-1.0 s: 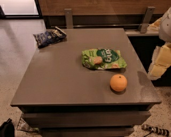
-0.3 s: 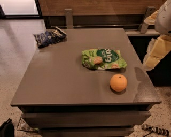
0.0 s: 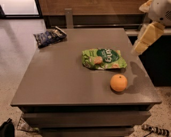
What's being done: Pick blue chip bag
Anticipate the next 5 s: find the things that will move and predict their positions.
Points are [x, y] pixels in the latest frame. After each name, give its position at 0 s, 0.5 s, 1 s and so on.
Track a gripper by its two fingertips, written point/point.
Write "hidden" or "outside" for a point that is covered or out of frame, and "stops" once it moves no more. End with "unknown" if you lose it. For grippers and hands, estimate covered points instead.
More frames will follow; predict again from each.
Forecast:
robot gripper: [134, 53]/[139, 9] [104, 30]/[115, 0] [81, 18]/[94, 0] [79, 19]/[91, 0] [72, 23]/[83, 2] [62, 30]/[74, 4] [51, 37]/[63, 12] [47, 40]/[59, 17] [42, 43]/[54, 21] [43, 45]/[53, 26] [43, 46]/[52, 31]

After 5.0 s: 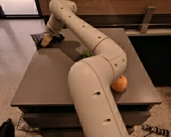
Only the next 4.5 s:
blue chip bag: [47, 39] [46, 38] [46, 37] [46, 37] [46, 37] [46, 35] [46, 27] [46, 20] [46, 14] [48, 8]
robot gripper: [43, 46]/[52, 31] [45, 43]/[50, 36] [46, 42]/[49, 37] [46, 42]/[49, 37] [46, 42]/[49, 37] [46, 40]/[49, 34] [46, 32]/[50, 26] [47, 25]/[50, 20] [47, 20]/[50, 14] [48, 14]/[52, 9]

